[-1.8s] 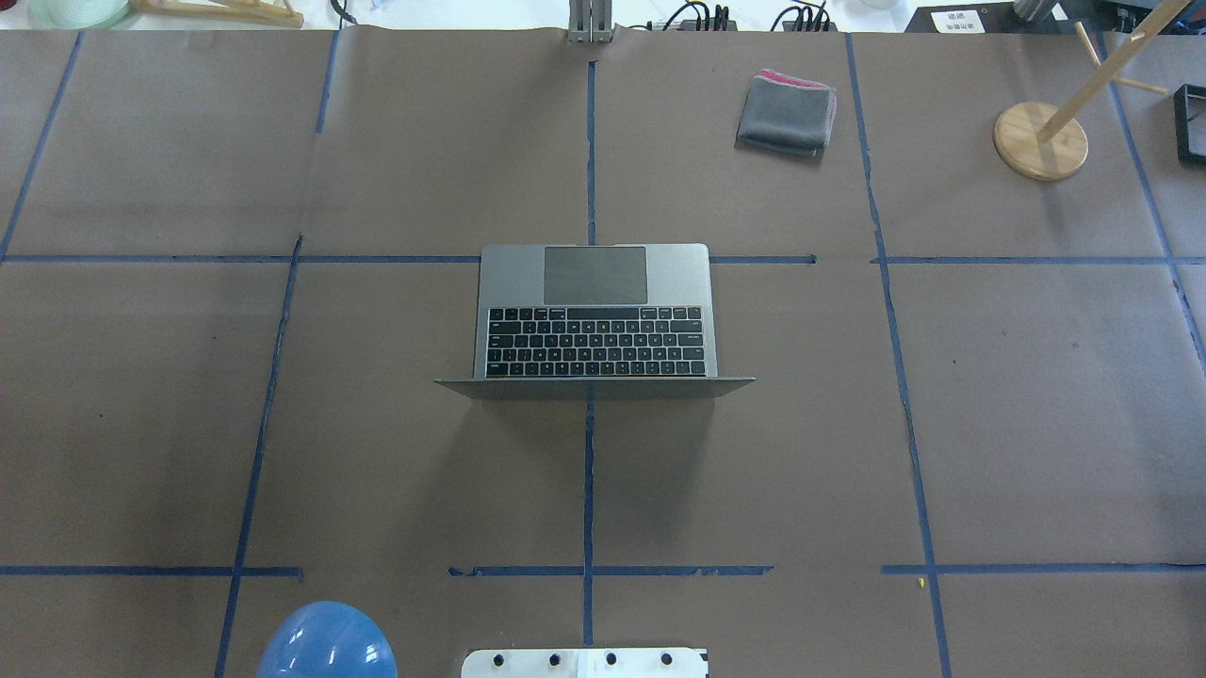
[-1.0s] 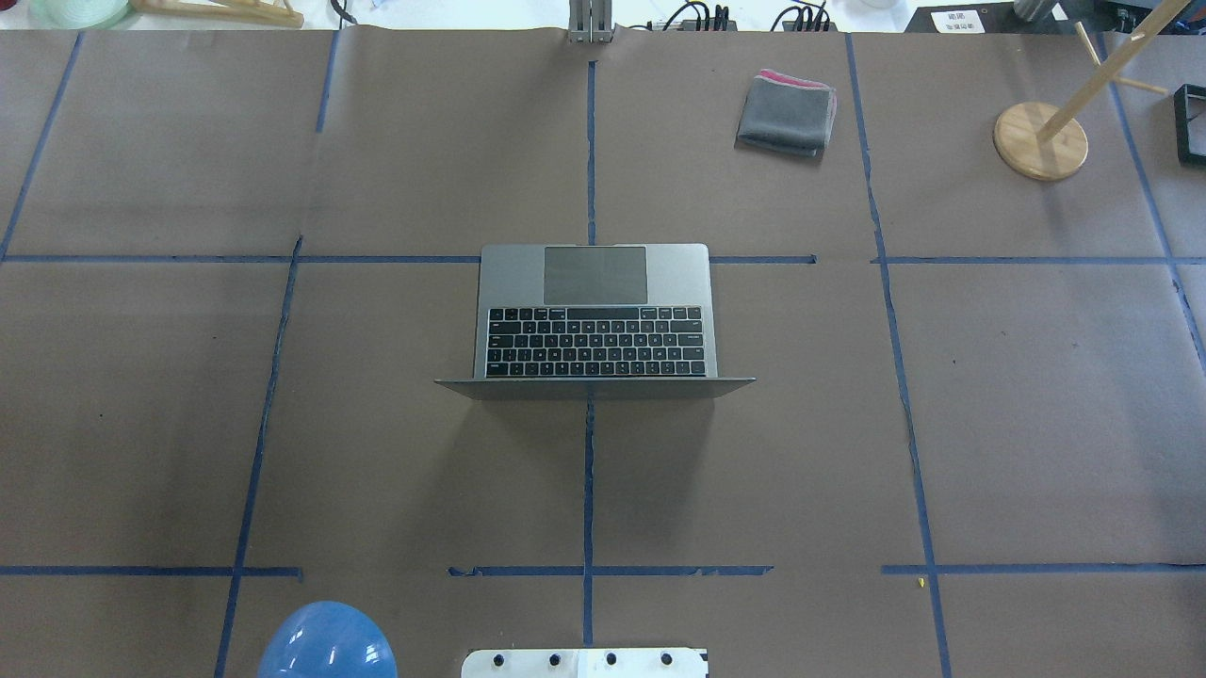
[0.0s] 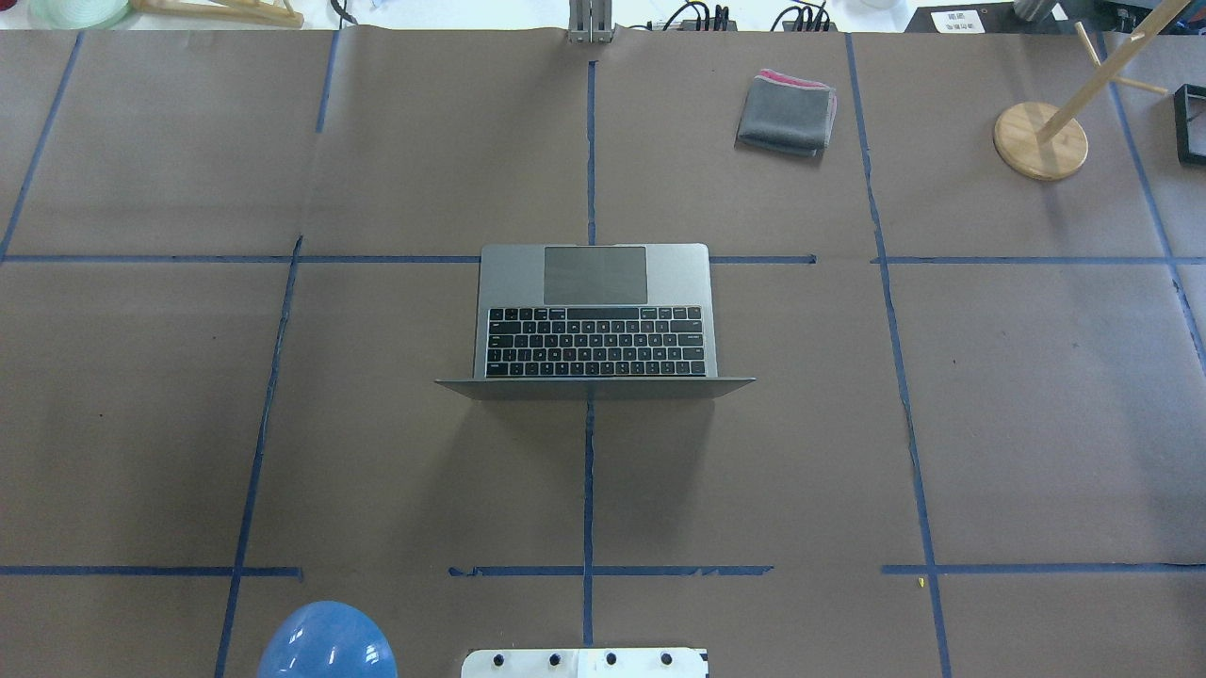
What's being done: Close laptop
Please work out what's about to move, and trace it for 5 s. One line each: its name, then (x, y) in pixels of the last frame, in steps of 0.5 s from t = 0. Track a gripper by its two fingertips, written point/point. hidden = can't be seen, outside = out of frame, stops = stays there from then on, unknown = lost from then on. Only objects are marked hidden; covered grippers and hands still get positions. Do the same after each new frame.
robot's left gripper: outside outside (1, 222)/(85, 220) (192, 269)/(274, 250) (346, 332)/(371, 324) (451, 415)/(451, 415) (496, 464)/(496, 464) (509, 460)/(510, 460) (514, 428)/(515, 428) (505, 356)/(506, 356) (506, 303)/(507, 303)
robot's right gripper: outside outside outside outside (1074, 310)/(1078, 312) (915, 395)/(915, 395) (773, 470)/(773, 470) (709, 480)/(709, 480) (703, 428)/(703, 428) (684, 368)/(684, 368) (691, 315)/(691, 315)

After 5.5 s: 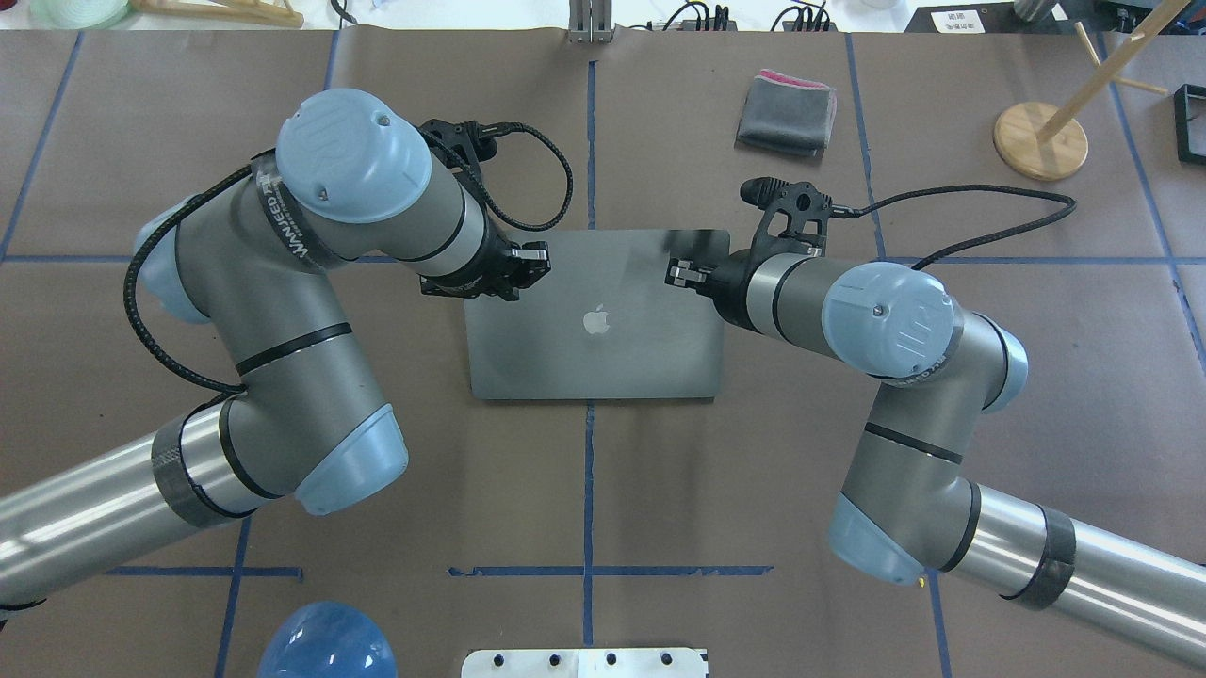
robot's left gripper: (511, 291)/(512, 291) (519, 271)/(519, 271) (518, 262)/(518, 262) (519, 263)/(519, 263) (516, 271)/(516, 271) (499, 255)/(527, 250) (371, 192)/(440, 172) (171, 170)/(251, 169) outside outside outside
robot's right gripper: (681, 274)/(681, 274) (690, 259)/(690, 259) (680, 249)/(680, 249) (699, 224)/(699, 224) (716, 196)/(723, 199) (739, 166)/(772, 181) (829, 158)/(903, 166) (1060, 220)/(1142, 204) outside outside outside

